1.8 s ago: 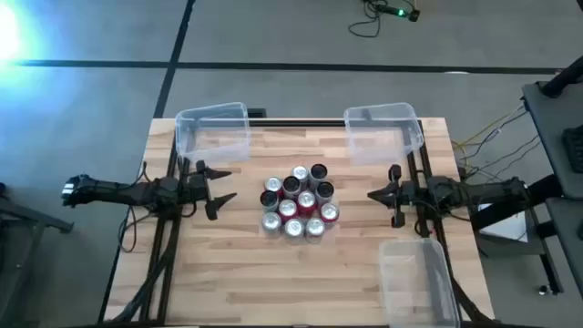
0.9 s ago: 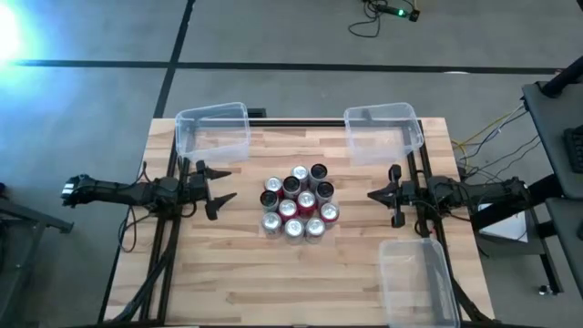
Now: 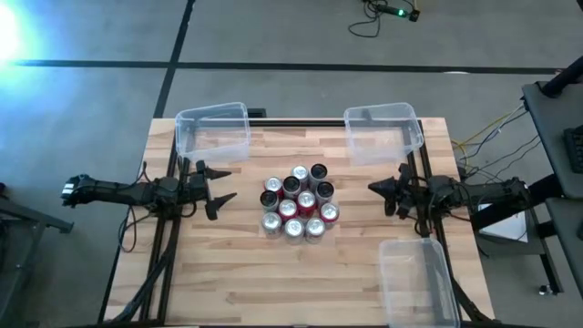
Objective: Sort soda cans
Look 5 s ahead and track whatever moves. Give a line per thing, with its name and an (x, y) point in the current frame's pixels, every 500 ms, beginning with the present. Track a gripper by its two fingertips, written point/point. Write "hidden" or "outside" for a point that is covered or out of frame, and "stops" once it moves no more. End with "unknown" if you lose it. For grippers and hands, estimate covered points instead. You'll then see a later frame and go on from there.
clear plastic bin: (383, 133) (383, 133) (383, 133) (383, 133) (383, 133) (383, 133) (383, 133) (353, 118) (321, 114) (303, 126) (301, 132)
left gripper: (231, 173)/(237, 193) (231, 173)/(237, 193) (231, 172)/(236, 192) (228, 166)/(233, 187) (222, 158)/(226, 177) (223, 158)/(228, 177) (223, 158)/(227, 175) (226, 163)/(229, 180) (229, 166)/(231, 183) (229, 165)/(231, 182) (224, 160)/(229, 176)
right gripper: (368, 186)/(368, 187) (370, 176)/(371, 177) (369, 164)/(370, 166) (355, 146)/(358, 151) (351, 130)/(359, 137) (348, 128)/(358, 133) (350, 133)/(353, 135) (341, 131)/(345, 133) (330, 133)/(334, 134) (322, 140)/(326, 142) (319, 143)/(324, 146)

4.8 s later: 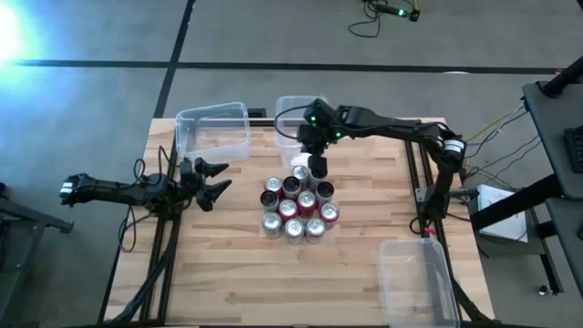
clear plastic bin: (213, 133) (213, 133) (213, 133) (213, 133) (213, 133) (214, 134) (220, 136) (227, 138) (236, 138) (241, 138) (241, 138)
left gripper: (229, 164)/(231, 180) (218, 155)/(227, 169) (206, 150)/(221, 160) (201, 151)/(218, 155) (205, 147)/(220, 148) (210, 142)/(222, 142) (215, 138)/(222, 138) (221, 134)/(225, 135) (230, 134)/(235, 135) (231, 131)/(236, 132) (226, 126)/(236, 128)
right gripper: (320, 144)/(323, 146) (318, 142)/(324, 147) (313, 147)/(321, 154) (305, 163)/(312, 175) (306, 174)/(312, 188) (308, 182)/(313, 199) (311, 182)/(316, 200) (315, 182)/(319, 201) (317, 183)/(321, 201) stops

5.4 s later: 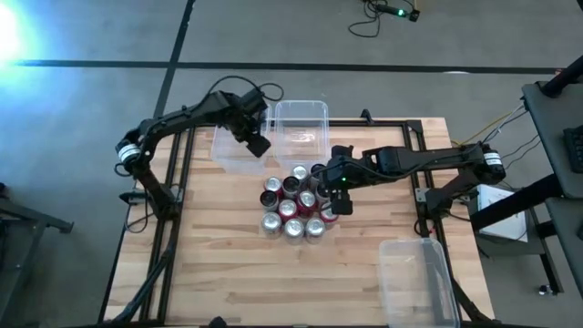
clear plastic bin: (418, 284) (418, 284) (418, 284) (418, 284) (418, 284) (418, 284) (418, 284) (416, 280) (390, 227) (387, 185) (380, 157)
left gripper: (235, 134)/(246, 133) (241, 134)/(254, 131) (235, 132)/(250, 129) (230, 130)/(246, 128) (268, 152)/(269, 163) (273, 202)/(273, 217) (279, 226)/(278, 240) (278, 238)/(277, 251) stops
right gripper: (320, 182)/(324, 199) (322, 182)/(326, 199) (343, 178)/(348, 191) (363, 173)/(371, 184) (369, 224)/(379, 232) (375, 272)/(389, 277) (379, 277)/(387, 280) (378, 276)/(383, 278) (360, 231)/(363, 234) (355, 180)/(359, 183) (349, 150)/(353, 152)

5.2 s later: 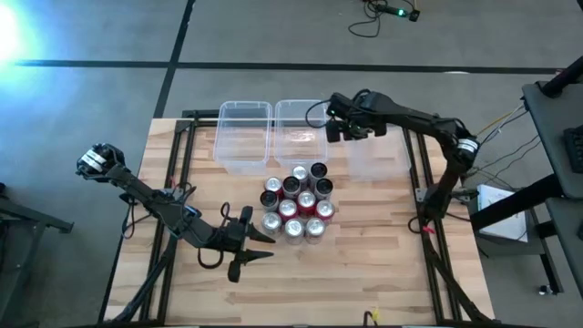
clear plastic bin: (377, 146) (373, 144) (369, 142) stops
left gripper: (276, 241)/(274, 254) (274, 238)/(273, 251) (275, 227)/(274, 240) (276, 222)/(275, 235) (273, 212)/(275, 225) (269, 201)/(272, 213) (266, 194)/(269, 206) stops
right gripper: (347, 138)/(351, 139) (344, 132)/(347, 134) (341, 126)/(345, 127) (339, 119)/(347, 121) (340, 149)/(351, 156) (327, 181)/(339, 194) (316, 186)/(330, 200) stops

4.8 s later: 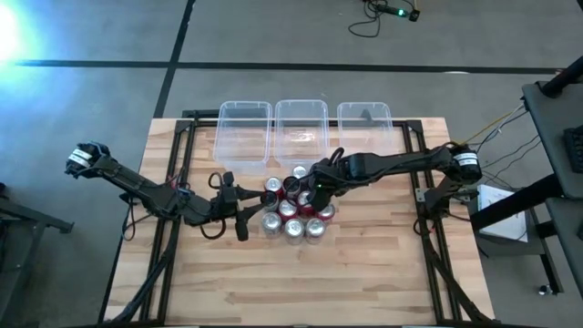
gray can with black top: (323, 191) (326, 191) (344, 164) (359, 128) (356, 128) stops
right gripper: (316, 185)/(331, 197) (319, 183)/(333, 195) (337, 157)/(353, 169) (352, 120)/(367, 131) (349, 121)/(365, 130) (346, 122)/(363, 129) (345, 120)/(363, 127) (345, 120)/(364, 128) (333, 155)/(344, 169) (314, 167)/(322, 186) (311, 167)/(322, 184)

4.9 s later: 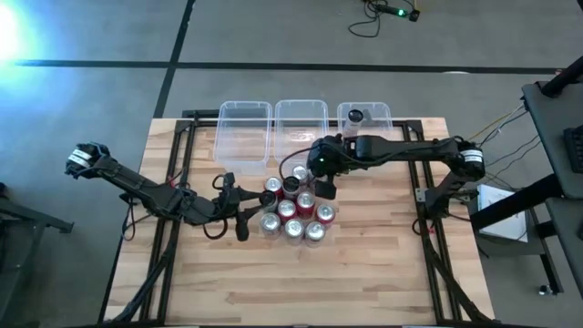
gray can with black top: (317, 177) (317, 177) (317, 177) (317, 177) (320, 178) (335, 180) (360, 155) (374, 138) (373, 135) stops
right gripper: (311, 167)/(322, 184) (311, 167)/(322, 184) (311, 168)/(322, 184) (311, 170)/(323, 184) (313, 172)/(326, 184) (328, 172)/(342, 184) (353, 146)/(368, 157) (368, 129)/(383, 139) (366, 127)/(382, 136) stops

